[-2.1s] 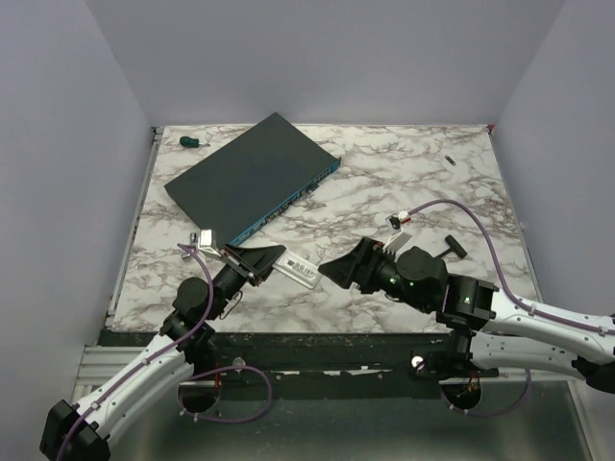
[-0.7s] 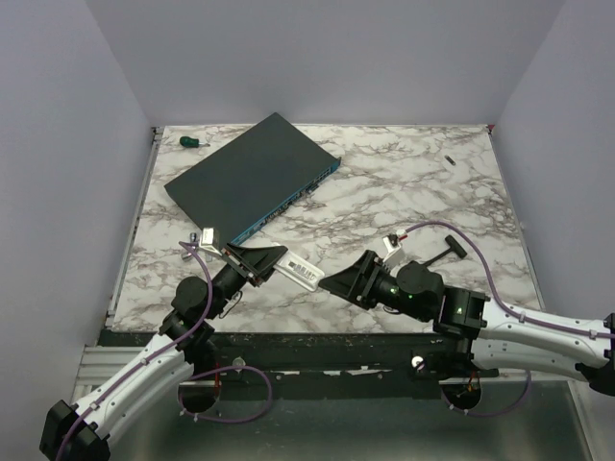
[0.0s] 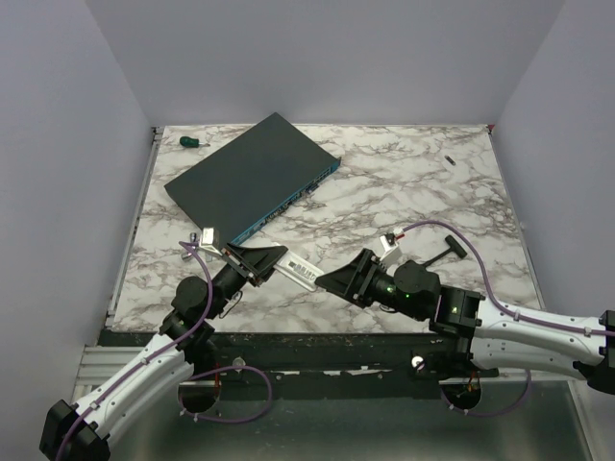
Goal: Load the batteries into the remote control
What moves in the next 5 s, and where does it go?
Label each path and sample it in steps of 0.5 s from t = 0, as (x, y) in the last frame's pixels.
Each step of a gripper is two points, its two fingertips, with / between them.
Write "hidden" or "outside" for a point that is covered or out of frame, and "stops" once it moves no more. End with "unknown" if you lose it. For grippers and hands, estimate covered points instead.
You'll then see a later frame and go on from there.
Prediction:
white battery cover: (303, 271) (302, 271) (302, 270) (302, 269) (302, 268) (301, 268) (300, 267) (297, 265) (294, 262) stops
robot's left gripper: (285, 248)/(284, 245) (285, 248)/(284, 245) (285, 248)/(284, 245) (286, 248)/(284, 245) (285, 248)/(284, 245) (284, 246)/(283, 244) (284, 246)/(283, 243) (277, 242)/(276, 240) (276, 243)/(275, 241) stops
robot's right gripper: (317, 279)/(327, 286) (317, 278)/(327, 285) (315, 275)/(326, 283) (316, 273)/(328, 281) (316, 272)/(328, 280) (314, 269)/(326, 276) (311, 267)/(323, 274) (312, 267)/(324, 273) (309, 268)/(322, 274) (303, 264)/(318, 269) (304, 263)/(318, 265)

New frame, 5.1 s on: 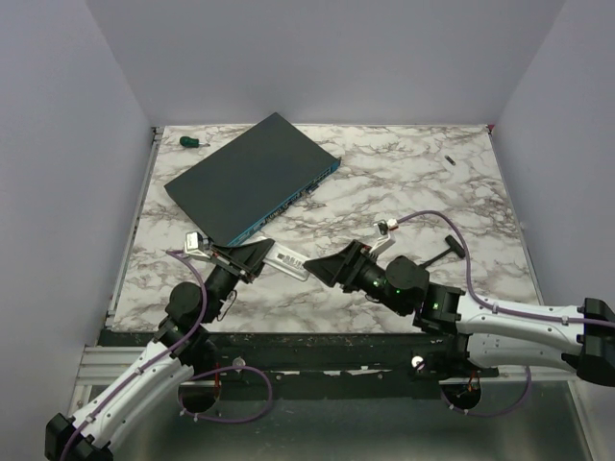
white remote control: (283, 258) (282, 259) (282, 260) (281, 259) (279, 258) (282, 261) (286, 265) (297, 284) (306, 298) stops
white battery cover: (291, 260) (290, 261) (290, 261) (289, 260) (287, 258) (291, 263) (296, 269) (306, 290) (313, 304) stops
robot's left gripper: (272, 241)/(270, 238) (271, 242)/(270, 239) (271, 243)/(270, 240) (271, 244)/(270, 241) (269, 241)/(268, 239) (269, 242)/(268, 239) (276, 245)/(276, 243) (298, 267)/(300, 265) (310, 277)/(312, 276) stops
robot's right gripper: (306, 263)/(318, 265) (303, 266)/(315, 269) (304, 266)/(315, 269) (303, 266)/(314, 269) (298, 261)/(312, 263) (296, 261)/(311, 261) (316, 258)/(335, 244) (332, 300)/(336, 266) (333, 324)/(325, 293) (321, 321)/(313, 290) (318, 321)/(310, 291)

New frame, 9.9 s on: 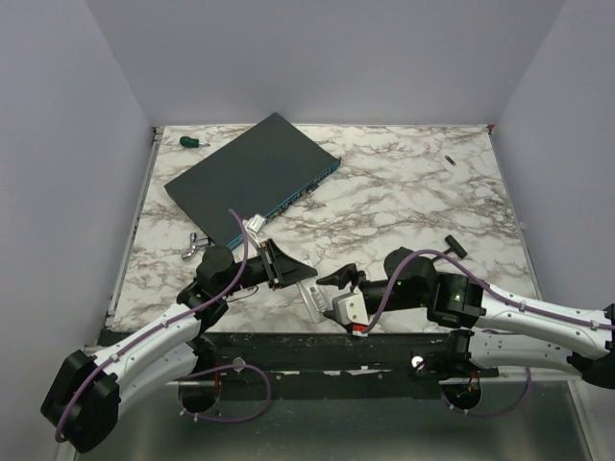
white remote control: (310, 294) (310, 292) (309, 290) (303, 279) (302, 279) (301, 279) (303, 281) (299, 281) (285, 281) (270, 270) (264, 269)
white battery cover: (318, 299) (318, 297) (317, 294) (312, 282) (310, 282) (310, 283) (310, 284) (310, 284) hidden hidden hidden
robot's left gripper: (315, 271)/(316, 270) (315, 271)/(316, 270) (311, 266)/(312, 264) (304, 257)/(305, 255) (302, 260)/(304, 257) (302, 260)/(304, 257) (302, 261)/(304, 258) (300, 260)/(302, 257) (287, 260)/(290, 258) (265, 250)/(269, 248) (254, 244)/(257, 242)
robot's right gripper: (323, 313)/(316, 283) (327, 318)/(319, 289) (324, 306)/(327, 276) (308, 280)/(333, 265) (309, 293)/(332, 279) (307, 291)/(321, 282) (310, 290)/(317, 284) (312, 286)/(319, 282) (327, 289)/(335, 285) (339, 289)/(346, 286) (328, 293)/(349, 281)

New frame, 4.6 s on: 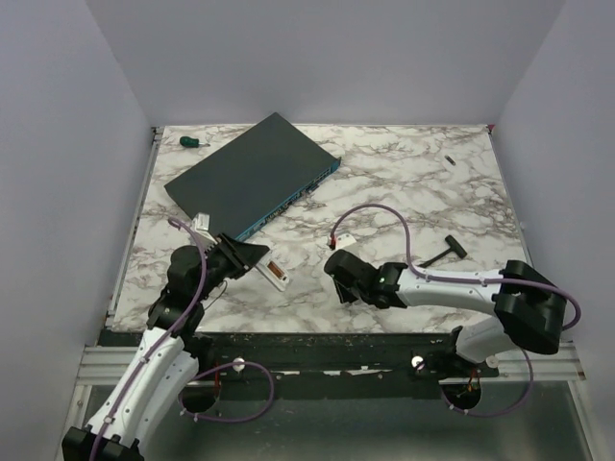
white remote control: (267, 268) (263, 269) (259, 270) (259, 271) (261, 272) (261, 273) (261, 273) (261, 273) (261, 273) (259, 269) (255, 260)
small dark battery: (450, 159) (450, 159) (450, 159) hidden hidden hidden hidden hidden (450, 159) (424, 166) (381, 177)
robot's right gripper: (339, 290)/(347, 286) (325, 289)/(347, 276) (357, 197)/(380, 194) (417, 164)/(439, 162) (422, 164)/(443, 157) (447, 157)/(468, 153) (442, 162)/(459, 160) (444, 161)/(454, 160) (448, 161)/(450, 161) (445, 157)/(447, 157) (380, 170)/(381, 170)

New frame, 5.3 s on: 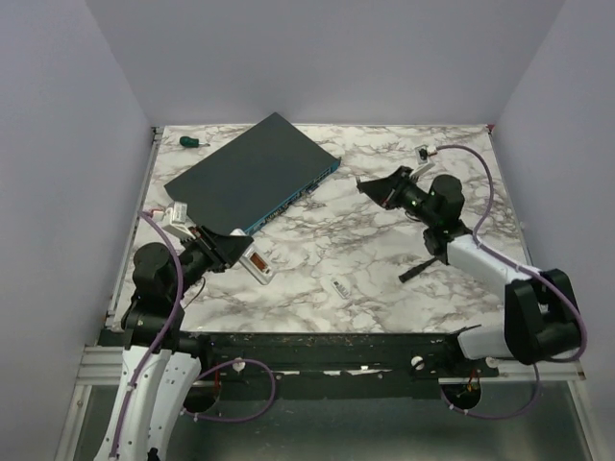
white remote control: (252, 256) (249, 263) (247, 269) (252, 272) (262, 282) (264, 289) (259, 289) (257, 283) (262, 284) stops
small dark battery: (358, 183) (329, 258) (300, 332) (301, 346) (300, 338) (309, 322) (315, 311) (305, 300) (280, 286) (264, 282) (263, 282)
robot's left gripper: (247, 237)/(251, 236) (243, 247)/(247, 246) (239, 250)/(243, 249) (245, 248)/(249, 249) (259, 260)/(262, 263) (263, 270)/(264, 276) (259, 277)/(261, 285) (251, 257)/(254, 260) (256, 263)/(258, 262) stops
robot's right gripper: (359, 186)/(360, 186) (315, 306)/(315, 303) (300, 351)/(300, 348) (311, 358)/(310, 355) (306, 342)/(305, 339) (316, 322)/(316, 319) (321, 315)/(321, 312) (307, 303)/(308, 301) (279, 288)/(280, 286) (267, 283)/(268, 281) (266, 283)/(267, 281)

